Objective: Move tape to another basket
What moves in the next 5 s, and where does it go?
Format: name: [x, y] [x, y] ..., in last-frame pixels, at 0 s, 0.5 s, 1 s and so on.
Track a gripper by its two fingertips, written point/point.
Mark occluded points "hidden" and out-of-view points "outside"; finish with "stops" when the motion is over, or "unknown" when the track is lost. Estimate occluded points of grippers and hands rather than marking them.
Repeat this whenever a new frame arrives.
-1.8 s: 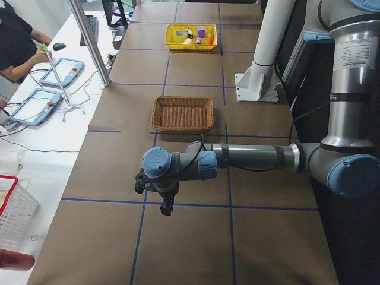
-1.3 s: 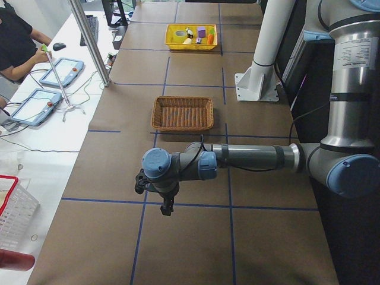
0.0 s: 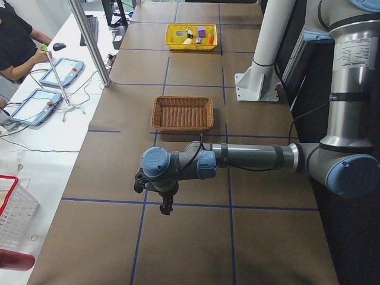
robot's right gripper: outside outside outside [175, 2]/outside [173, 11]/[172, 7] [176, 20]/[174, 16] [178, 28]/[176, 23] [179, 34]/[177, 29] [179, 37]/[177, 31] [179, 37]/[178, 32] [179, 37]/[178, 35]

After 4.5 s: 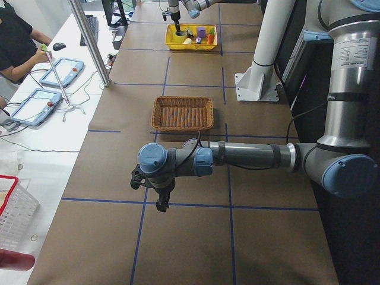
yellow tape roll: [180, 37] [178, 35] [176, 31] [173, 23] [171, 23] [172, 28] [178, 36] [187, 37] [195, 37] [202, 36] [210, 38]
robot's left gripper: [167, 207]/[173, 185] [166, 206]/[172, 185] [166, 206]/[172, 184] [164, 201]/[170, 180] [153, 181]/[157, 160] [153, 155]/[154, 136] [162, 132]/[162, 114] [168, 111]/[168, 94] [179, 90]/[178, 72] [193, 63]/[189, 46] [201, 48]/[195, 33]
robot's right gripper: [179, 38]/[178, 33] [179, 37]/[178, 35] [175, 31]/[175, 30] [173, 23]/[172, 22] [169, 25]/[169, 25] [172, 30]/[172, 30] [179, 40]/[179, 40] [188, 47]/[189, 48] [194, 42]/[194, 44] [200, 42]/[200, 44] [208, 44]/[208, 47]

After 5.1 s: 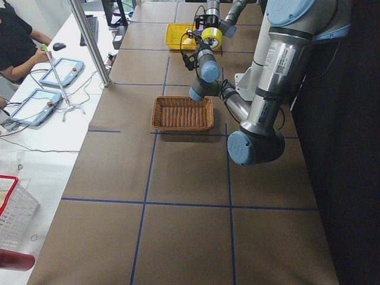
yellow tape roll: [211, 38] [214, 40] [214, 40] [214, 40] [214, 41] [209, 46] [205, 51] [201, 56] [193, 68] [184, 81] [178, 95]
robot's left gripper: [202, 47]/[196, 32] [207, 45]/[200, 31] [211, 43]/[205, 29] [213, 41]/[206, 28] [211, 36]/[208, 31] [211, 35]/[209, 32] [209, 36]/[208, 33] [198, 51]/[196, 47] [190, 65]/[189, 61] [185, 75]/[185, 72] [180, 89]/[180, 86]
robot's right gripper: [210, 45]/[210, 47] [213, 46]/[213, 49] [213, 48]/[213, 50] [213, 48]/[213, 50] [213, 47]/[213, 51] [214, 41]/[214, 52] [212, 40]/[211, 51] [198, 37]/[198, 46] [185, 45]/[186, 48] [177, 45]/[176, 41] [170, 30]/[168, 24]

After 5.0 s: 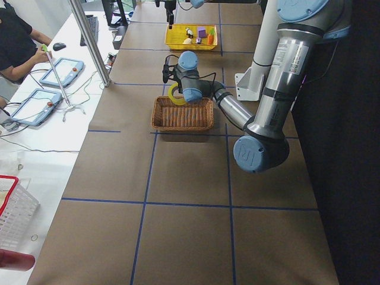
yellow tape roll: [178, 94] [182, 104] [185, 113] stops
robot's left gripper: [180, 88]/[180, 85] [182, 104]/[182, 101] [187, 110]/[187, 107] [184, 111]/[186, 101] [171, 113]/[175, 100] [161, 135]/[166, 120] [154, 174]/[160, 156] [156, 205]/[162, 184] [161, 209]/[166, 187] [172, 213]/[176, 190] [174, 215]/[177, 192]
robot's right gripper: [171, 31]/[169, 25] [168, 15]/[165, 9] [167, 7]/[165, 2] [172, 5]/[169, 1] [182, 5]/[180, 1] [189, 3]/outside stops

